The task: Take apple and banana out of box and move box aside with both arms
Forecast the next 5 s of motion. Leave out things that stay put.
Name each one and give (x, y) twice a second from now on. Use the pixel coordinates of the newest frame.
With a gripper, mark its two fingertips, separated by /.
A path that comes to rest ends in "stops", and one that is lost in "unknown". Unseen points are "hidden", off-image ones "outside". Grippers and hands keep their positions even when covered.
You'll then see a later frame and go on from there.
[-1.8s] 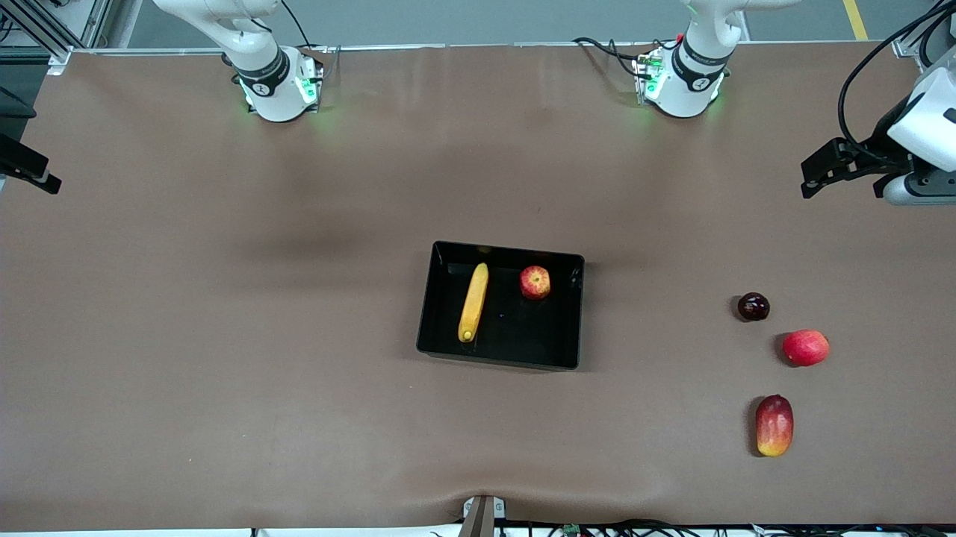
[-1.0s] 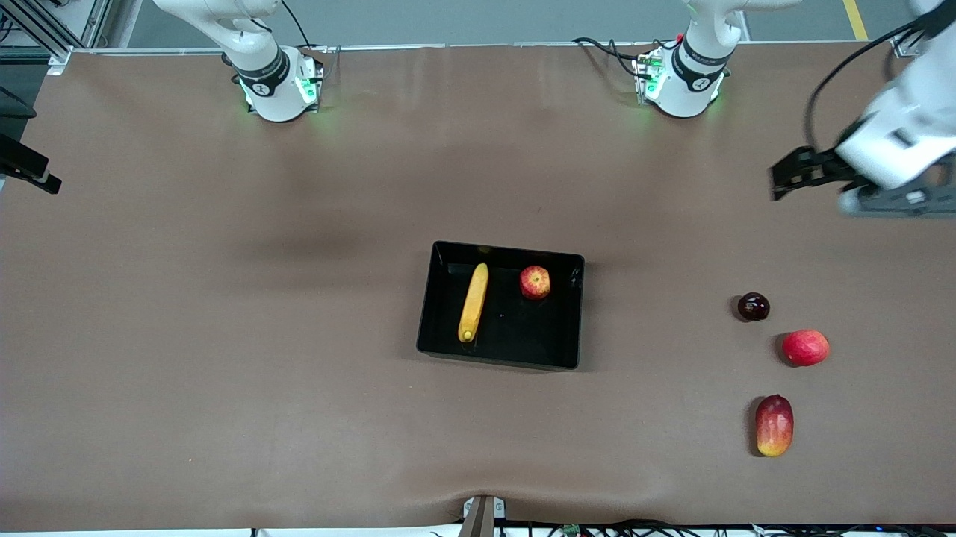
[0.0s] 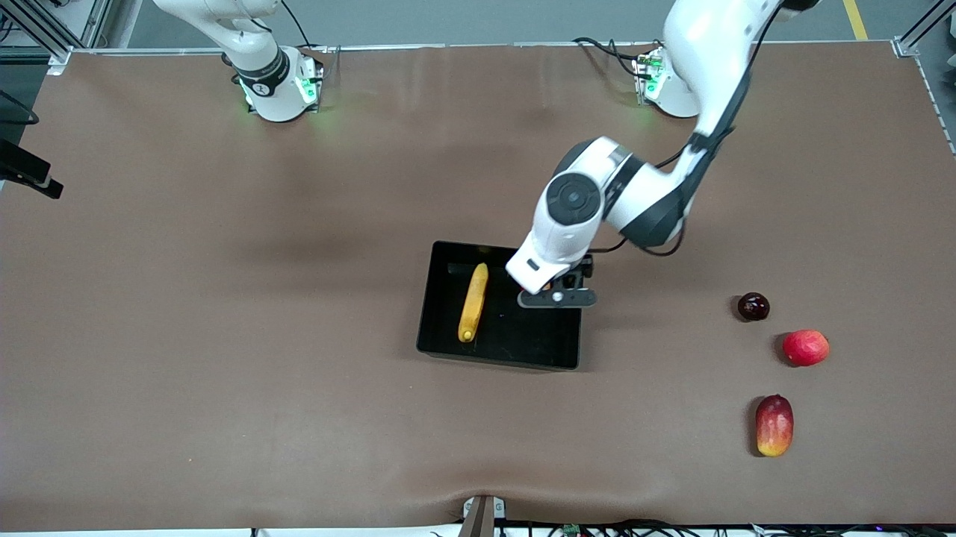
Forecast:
small red-yellow apple: hidden hidden hidden (554, 294) (604, 314) (675, 332) (712, 348) (724, 357) (735, 362) stops
robot's left gripper: (525, 278)/(570, 277) (515, 285)/(555, 285) (523, 287)/(550, 287) (524, 295)/(551, 295) (575, 312)/(608, 312) (669, 336)/(701, 337) (701, 355)/(730, 355) (714, 364)/(744, 365) (726, 370)/(762, 371) (711, 361)/(760, 366) (569, 316)/(615, 318)

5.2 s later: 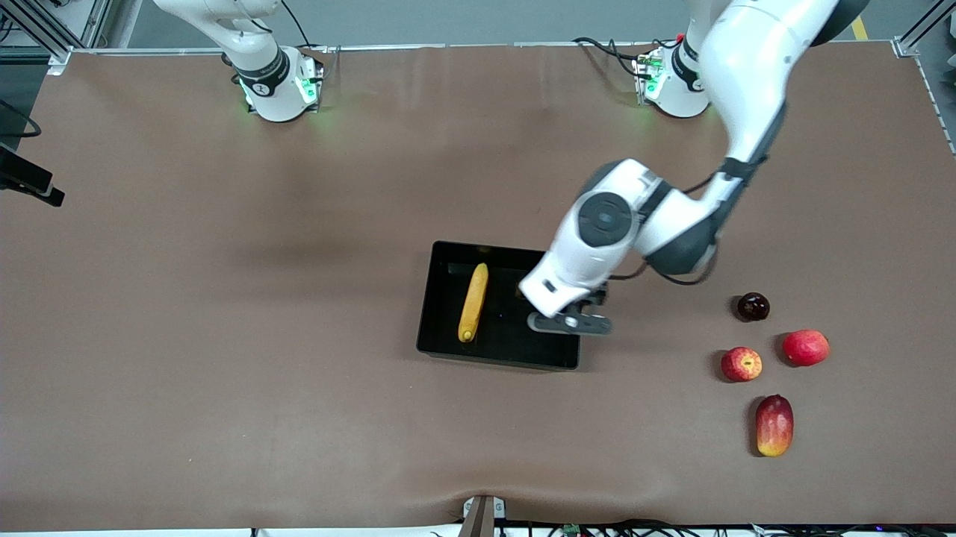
yellow banana: (474, 301) (474, 301) (474, 301) (474, 301) (474, 301) (474, 301) (474, 301) (474, 301) (474, 301) (480, 304) (517, 311)
robot's left gripper: (531, 301)/(576, 304) (508, 304)/(552, 310) (468, 284)/(511, 294) (436, 273)/(475, 281) (441, 285)/(481, 292) (451, 309)/(492, 313) (446, 322)/(486, 324) (445, 320)/(484, 322) (450, 323)/(475, 324) (454, 328)/(472, 329) (497, 337)/(518, 338)
robot's right gripper: outside/(58, 200) outside/(58, 200) outside/(58, 200) outside/(58, 200) outside/(60, 202) outside/(60, 202) outside/(60, 202) outside/(60, 202) outside/(61, 203) (15, 206)/(75, 209) (47, 225)/(104, 226)

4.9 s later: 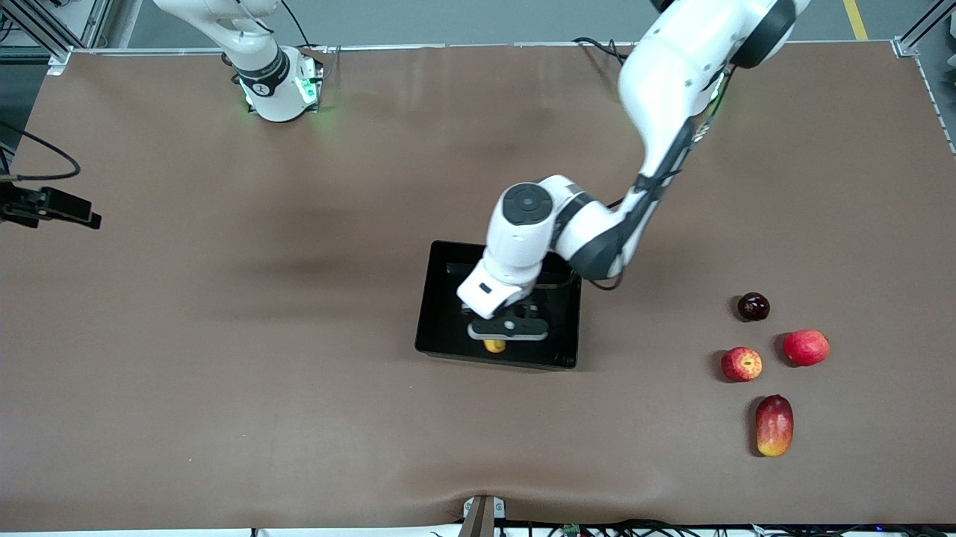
yellow banana: (500, 310) (577, 312) (662, 315) (676, 320) (691, 325) stops
black rectangular box: (500, 304) (500, 304) (500, 304) (500, 304) (500, 304) (500, 304) (502, 299) (445, 308) (335, 309) (259, 307) (211, 303)
robot's left gripper: (482, 335)/(502, 335) (571, 350)/(592, 352) (642, 344)/(662, 350) (672, 348)/(691, 352) (679, 349)/(703, 354) (694, 351)/(741, 360) (746, 321)/(804, 326) (791, 284)/(859, 286) (798, 251)/(868, 252) (792, 224)/(860, 224) (797, 207)/(863, 208)
robot's right gripper: (41, 221)/(98, 223) (104, 232)/(150, 229) (202, 279)/(246, 275) (325, 292)/(369, 289) (407, 304)/(448, 303) (425, 302)/(446, 302) (433, 302)/(435, 302) (372, 310)/(374, 310) (249, 295)/(251, 295) (148, 300)/(150, 301) (140, 302)/(142, 302)

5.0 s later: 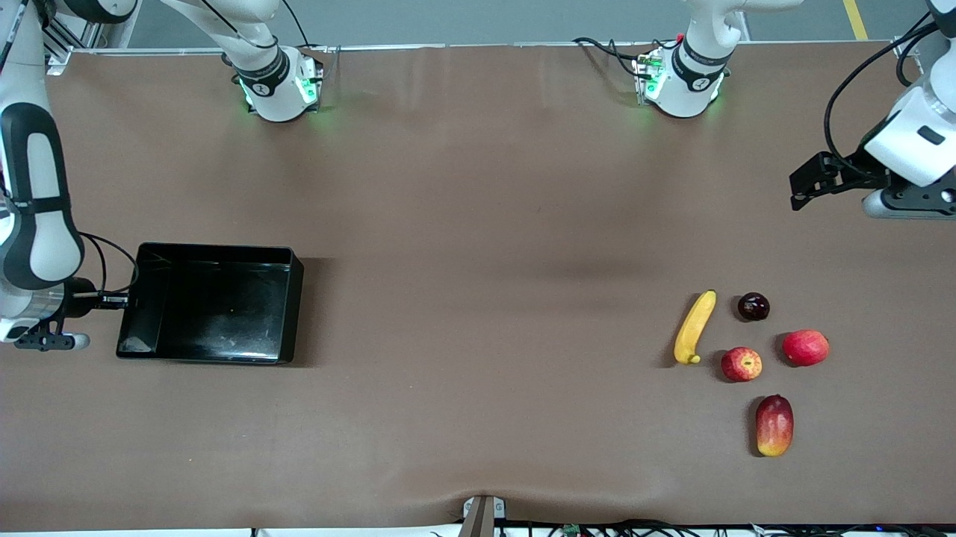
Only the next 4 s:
robot's left gripper: (795, 206)/(861, 208) (772, 195)/(837, 199) (773, 191)/(838, 196) (769, 190)/(834, 195) (766, 189)/(831, 195) (767, 190)/(833, 194) (771, 189)/(838, 193) (781, 188)/(849, 191) (787, 186)/(854, 189)
robot's right gripper: (141, 302)/(143, 302) (140, 299)/(151, 299) (85, 322)/(123, 319) (33, 371)/(86, 356) (45, 318)/(106, 307) (8, 206)/(73, 194) (21, 175)/(84, 164) (5, 172)/(69, 163) (3, 170)/(67, 165)

